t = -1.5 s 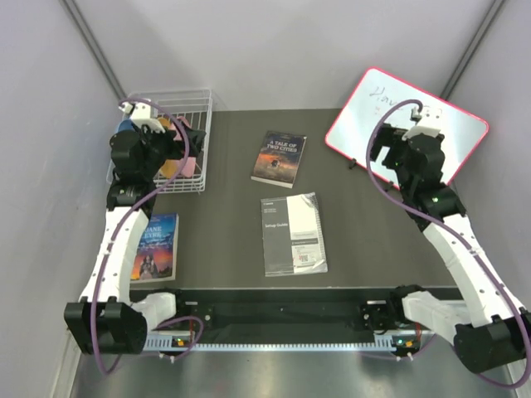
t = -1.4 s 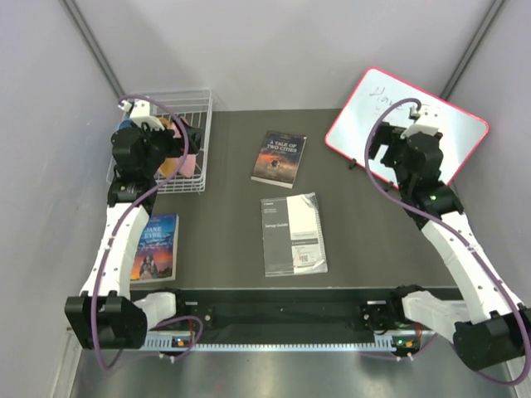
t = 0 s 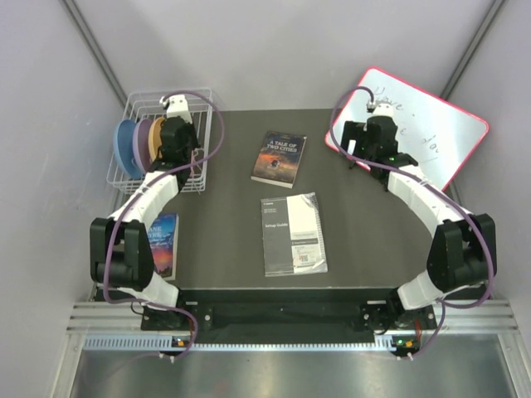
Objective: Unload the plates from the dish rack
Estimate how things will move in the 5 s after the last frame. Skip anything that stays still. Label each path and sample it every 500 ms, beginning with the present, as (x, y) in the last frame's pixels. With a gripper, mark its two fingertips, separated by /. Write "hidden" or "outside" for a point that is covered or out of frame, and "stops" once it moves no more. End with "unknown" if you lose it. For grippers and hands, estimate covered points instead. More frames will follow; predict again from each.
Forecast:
pink plate: (183, 147) (183, 147) (183, 147) hidden (190, 146) (185, 121) (257, 146) (292, 167) (305, 177) (346, 202) (359, 220)
yellow plate: (163, 148) (163, 148) (163, 148) (163, 148) (175, 148) stops
purple plate: (147, 148) (147, 148) (147, 148) (147, 148) (157, 148) stops
blue plate: (129, 149) (129, 149) (129, 149) (129, 149) (140, 148) stops
white wire dish rack: (162, 141) (162, 141) (162, 141) (162, 141) (172, 142) stops
robot's left gripper: (184, 131)/(190, 131) (174, 132)/(196, 130) (174, 137)/(201, 135) (176, 140)/(195, 138) (179, 142)/(181, 142) (172, 120)/(174, 120) (236, 129)/(238, 129) (269, 163)/(271, 163) (267, 164)/(279, 165) (231, 148)/(260, 148) (207, 145)/(236, 141)
robot's right gripper: (343, 144)/(372, 146) (344, 145)/(372, 147) (344, 147)/(373, 149) (342, 147)/(370, 150) (340, 149)/(368, 152) (336, 151)/(363, 154) (324, 159)/(347, 161) (317, 169)/(334, 169) (329, 174)/(329, 174) (380, 214)/(380, 214) (387, 234)/(388, 235)

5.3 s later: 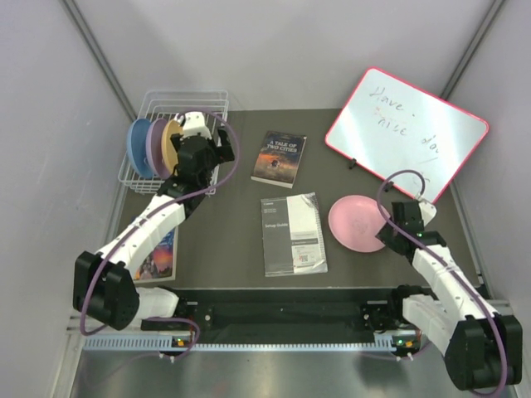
yellow plate: (176, 148) hidden hidden hidden hidden (177, 145) (180, 132) (218, 128) (260, 132) (268, 141) (275, 145)
robot's left gripper: (197, 146)/(227, 141) (174, 139)/(202, 133) (154, 139)/(181, 131) (154, 140)/(178, 134) (161, 141)/(166, 140) (162, 144)/(163, 143) (168, 132)/(169, 131) (189, 114)/(190, 114) (234, 134)/(235, 134) (241, 139)/(242, 139) (247, 143)/(248, 143)
robot's right gripper: (383, 235)/(392, 242) (400, 189)/(418, 202) (391, 184)/(409, 194) (388, 184)/(406, 194) (386, 185)/(404, 195) (386, 185)/(404, 195) (387, 186)/(406, 196) (360, 178)/(377, 185) (337, 171)/(353, 175) (321, 174)/(337, 176) (308, 169)/(325, 170)

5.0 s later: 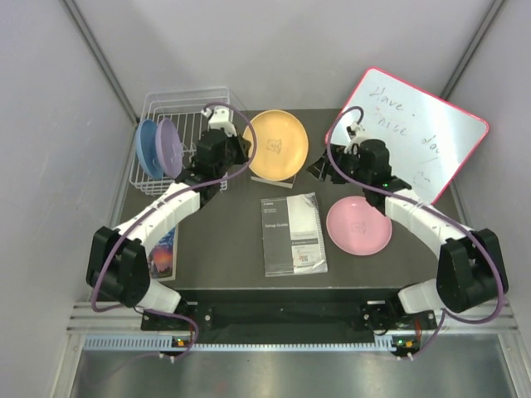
yellow plate: (275, 145) (280, 161) (304, 167) (342, 200) (357, 216) (361, 222) stops
robot's left gripper: (248, 143)/(249, 143) (254, 158)/(255, 158) (241, 159)/(265, 159) (214, 144)/(242, 144) (209, 146)/(237, 145) (209, 146)/(238, 145) (201, 147)/(231, 144) (161, 147)/(190, 136) (150, 155)/(174, 145) (154, 149)/(164, 145) (155, 148)/(158, 147)
robot's right gripper: (307, 169)/(323, 169) (305, 164)/(307, 164) (328, 170)/(328, 170) (380, 212)/(380, 212) (386, 232)/(386, 232) (387, 240)/(387, 240) (384, 219)/(403, 233) (381, 188)/(403, 200) (371, 188)/(392, 198) stops

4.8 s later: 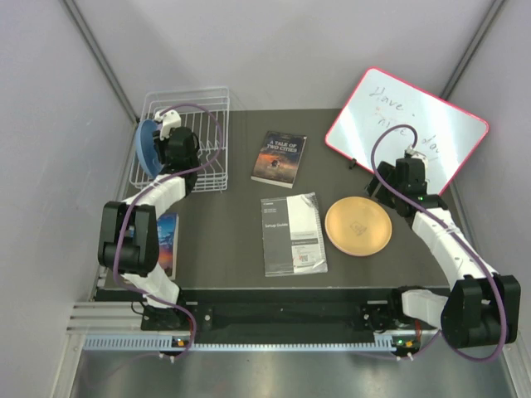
purple plate: hidden hidden hidden (174, 150) (173, 148) (174, 148) (181, 146) (188, 145) (180, 145) (173, 146) (177, 149)
blue plate: (150, 149) (154, 153) (158, 156) (161, 159) (158, 157) (159, 156) (163, 154) (173, 150) (166, 152) (158, 153) (160, 153)
white wire dish rack: (181, 140) (185, 143) (189, 146) (193, 148) (190, 147) (190, 146) (195, 145) (207, 143) (200, 146) (192, 146) (194, 146)
robot's left gripper: (156, 147)/(160, 145) (155, 147)/(158, 146) (154, 142)/(156, 142) (163, 142)/(165, 142) (160, 137)/(162, 138) (161, 139)/(161, 139) (173, 138)/(174, 138) (182, 136)/(183, 137) (166, 138)/(166, 138) (159, 138)/(159, 138) (163, 136)/(164, 136)
robot's right gripper: (367, 188)/(388, 198) (367, 188)/(388, 198) (365, 190)/(385, 199) (363, 190)/(383, 200) (362, 191)/(383, 201) (362, 193)/(383, 203) (360, 193)/(381, 202) (359, 197)/(380, 205) (359, 198)/(380, 207) (359, 200)/(380, 208) (357, 205)/(378, 214)

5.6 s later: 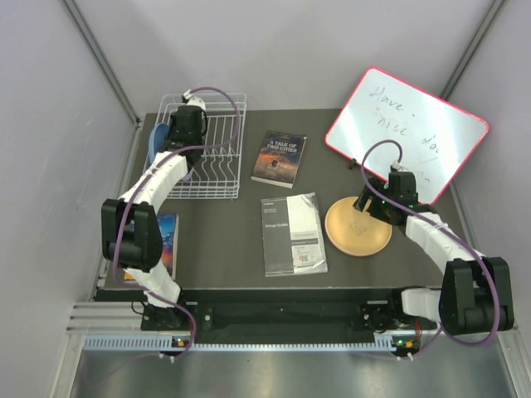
purple plate: (182, 152) (183, 154) (183, 154) (182, 151) (186, 152) (186, 152) (184, 138) (209, 126) (276, 144) (294, 161) (330, 179)
robot's left gripper: (169, 139)/(169, 139) (167, 140)/(181, 142) (168, 143)/(168, 143) (165, 146)/(166, 146) (173, 147)/(174, 147) (182, 144)/(183, 144) (170, 133)/(171, 133) (187, 115)/(187, 115) (249, 136)/(249, 136) (269, 153)/(270, 153) (242, 148)/(270, 151)
robot's right gripper: (356, 204)/(375, 213) (356, 205)/(376, 213) (357, 206)/(377, 214) (357, 208)/(377, 216) (356, 208)/(377, 216) (356, 209)/(377, 217) (356, 209)/(376, 217) (356, 203)/(378, 211) (334, 182)/(356, 185) (315, 169)/(324, 170) (359, 178)/(359, 178)

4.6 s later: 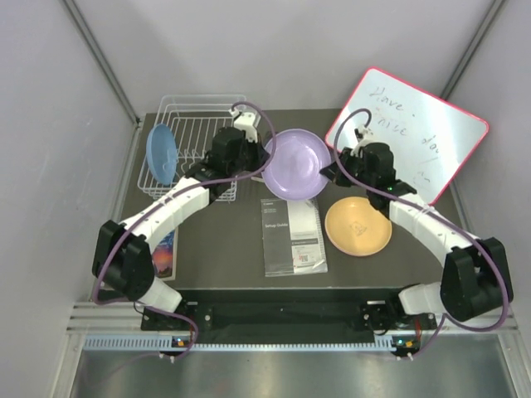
purple plate: (296, 164) (342, 184) (352, 207) (358, 221) stops
blue plate: (162, 154) (162, 154) (162, 154) (162, 154) hidden hidden hidden hidden (168, 121) (237, 123) (291, 153)
robot's left gripper: (268, 155)/(269, 155) (230, 144)/(259, 147) (191, 134)/(222, 131) (177, 133)/(209, 129) (162, 134)/(193, 127) (141, 146)/(168, 137) (146, 148)/(148, 148) (146, 145)/(147, 145) (146, 132)/(147, 132) (213, 126)/(214, 125) (263, 153)/(265, 153)
robot's right gripper: (323, 171)/(323, 171) (371, 193)/(371, 193) (381, 228)/(381, 228) (383, 228)/(387, 231) (381, 213)/(405, 227) (375, 193)/(400, 204) (373, 191)/(397, 202) (371, 192)/(395, 203) (369, 194)/(393, 204) (348, 171)/(368, 177) (319, 162)/(335, 165)

